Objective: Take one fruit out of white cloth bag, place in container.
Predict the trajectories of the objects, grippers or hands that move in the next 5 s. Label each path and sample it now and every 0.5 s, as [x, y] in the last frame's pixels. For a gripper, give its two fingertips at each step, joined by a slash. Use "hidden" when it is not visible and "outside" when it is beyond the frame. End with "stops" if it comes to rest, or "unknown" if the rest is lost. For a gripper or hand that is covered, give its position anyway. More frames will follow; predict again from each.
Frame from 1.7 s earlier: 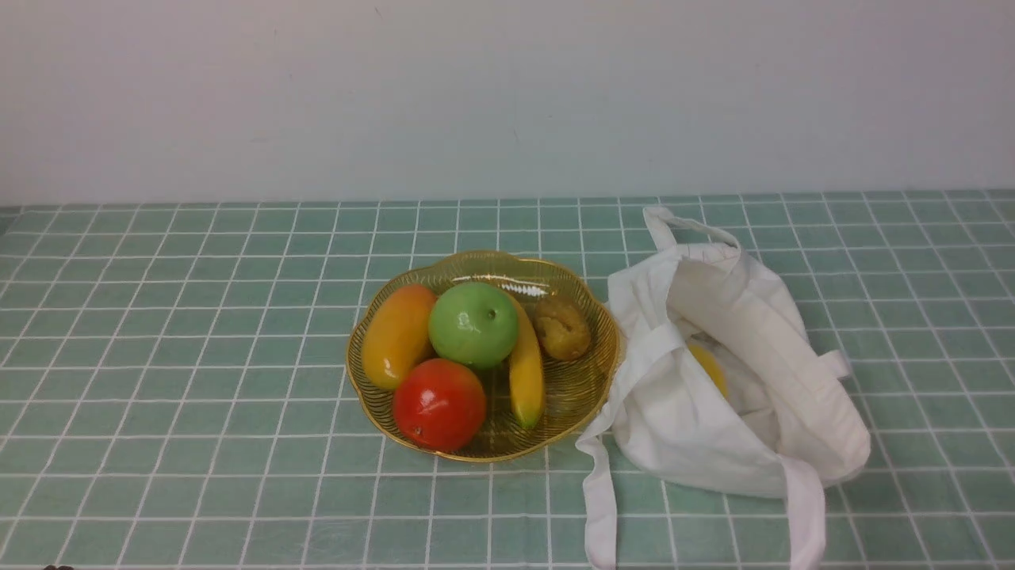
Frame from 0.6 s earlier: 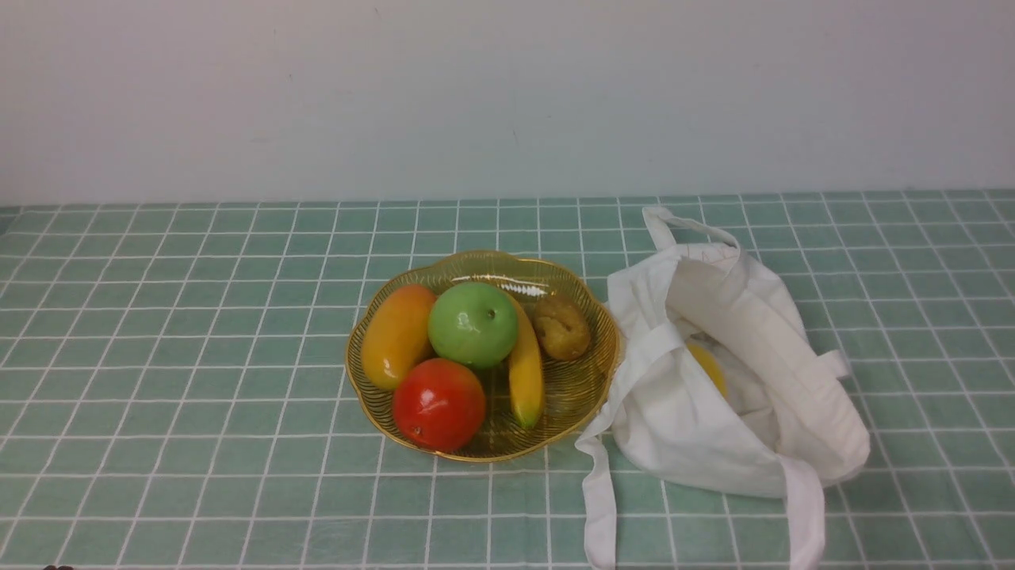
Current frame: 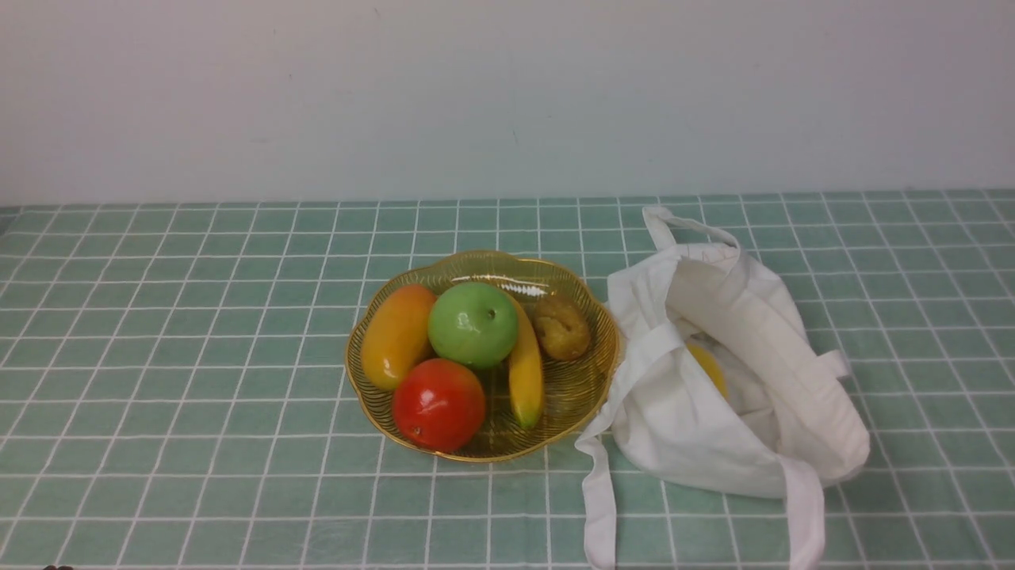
yellow lemon: [695, 377] [695, 377] [695, 377] [695, 377] [695, 377] [693, 378] [722, 377] [778, 324] [677, 244] [563, 315] [554, 381]
robot's right gripper: outside outside [845, 374]/[849, 374] [698, 366]/[734, 368] [679, 352]/[745, 359] [671, 374]/[721, 381] [675, 380]/[721, 385] [773, 307]/[821, 314] [742, 160]/[778, 173] [490, 276]/[532, 259] [514, 338]/[575, 317]

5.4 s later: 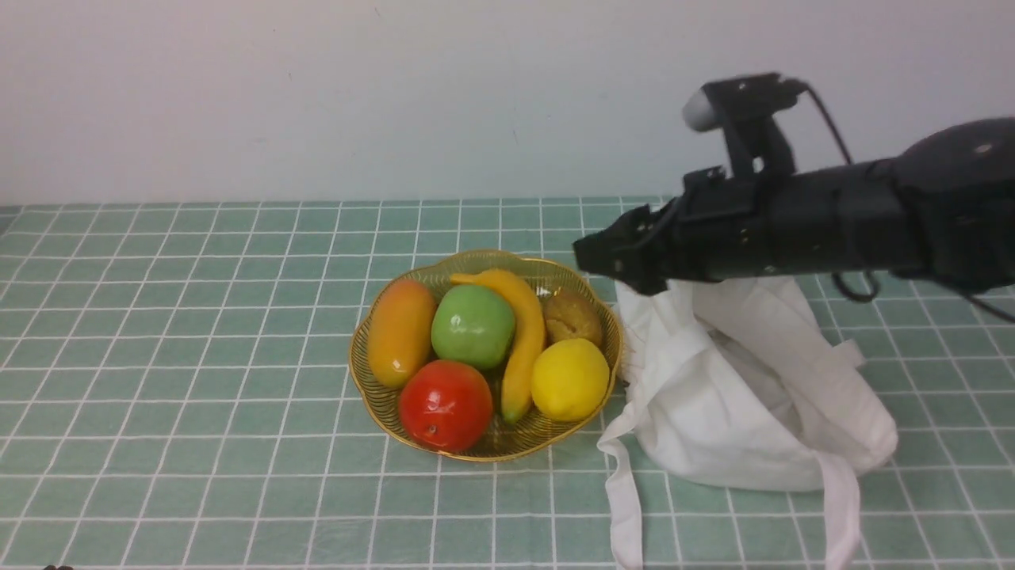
robot's right gripper: [583, 250]/[623, 233] [915, 317]/[915, 317] outside outside outside outside outside outside stops

